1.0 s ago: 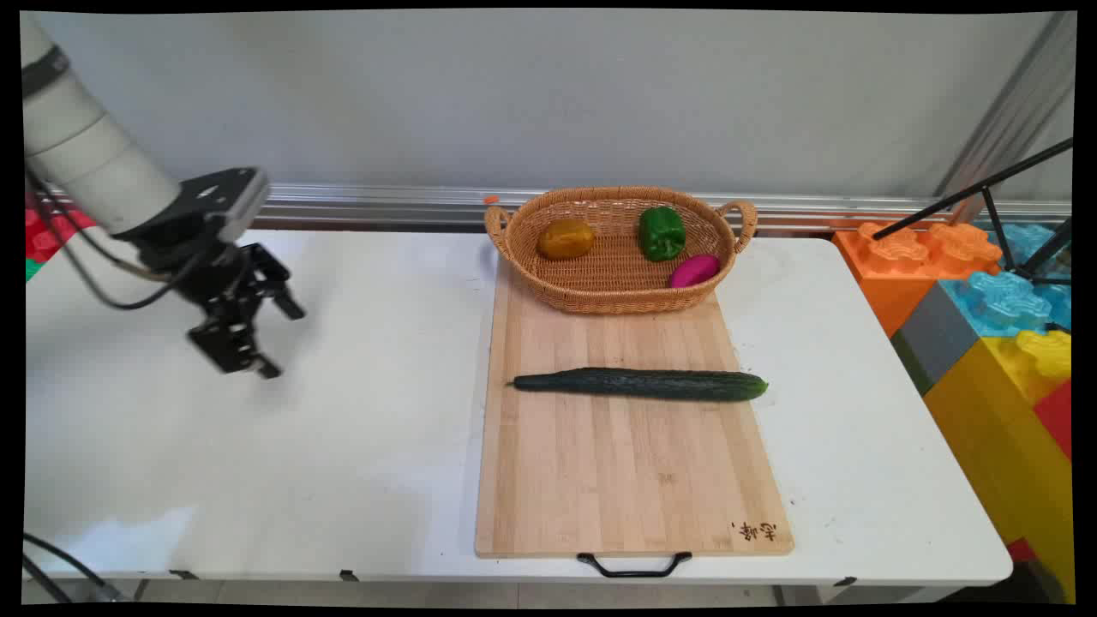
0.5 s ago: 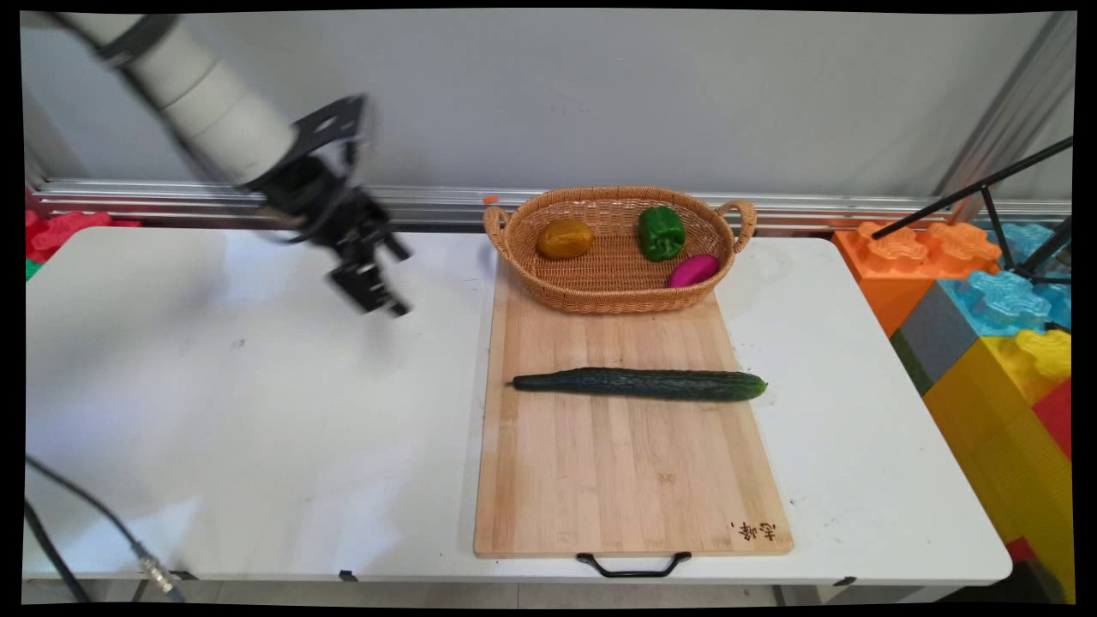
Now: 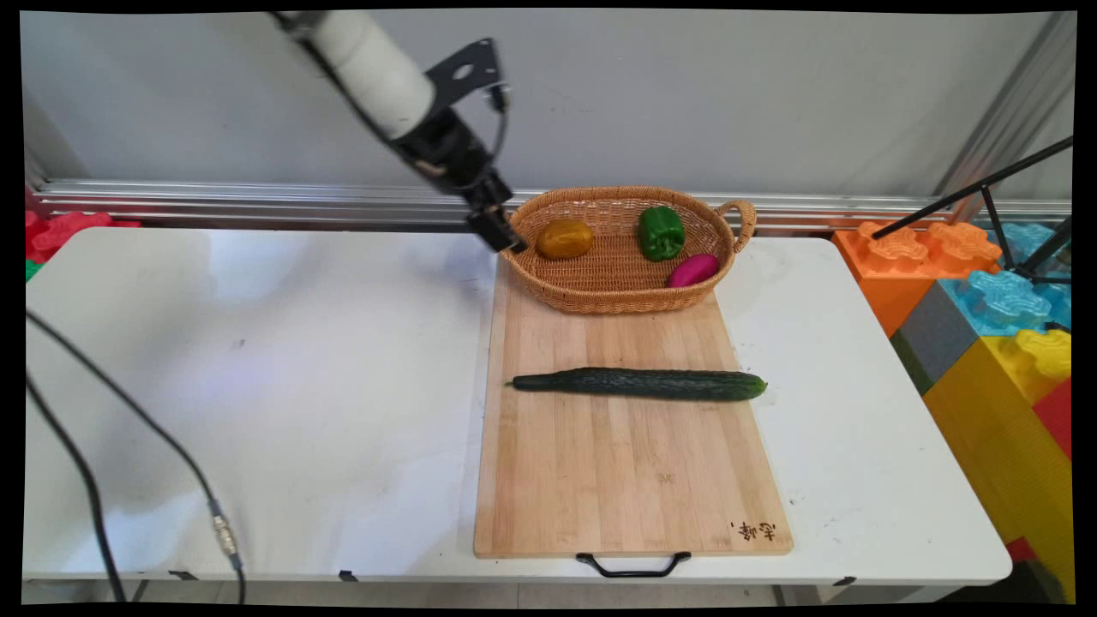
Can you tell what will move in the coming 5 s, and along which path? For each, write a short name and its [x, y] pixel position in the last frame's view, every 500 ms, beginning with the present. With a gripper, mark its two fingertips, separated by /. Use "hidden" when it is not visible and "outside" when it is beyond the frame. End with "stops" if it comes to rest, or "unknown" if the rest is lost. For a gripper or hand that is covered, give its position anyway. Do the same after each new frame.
yellow potato: [566, 240] [566, 240] [566, 240] [566, 239] [576, 224] [602, 196] [646, 233] [663, 325] [661, 411] [659, 440] [658, 452]
black two-finger gripper: [521, 249]/[511, 199] [558, 239]/[546, 198] [566, 251]/[556, 214] [571, 254]/[565, 224] [582, 239]/[574, 211] [610, 209]/[602, 181] [657, 246]/[651, 212] [672, 341]/[669, 302] [666, 431]/[664, 390] [663, 461]/[664, 412] [660, 475]/[665, 416]

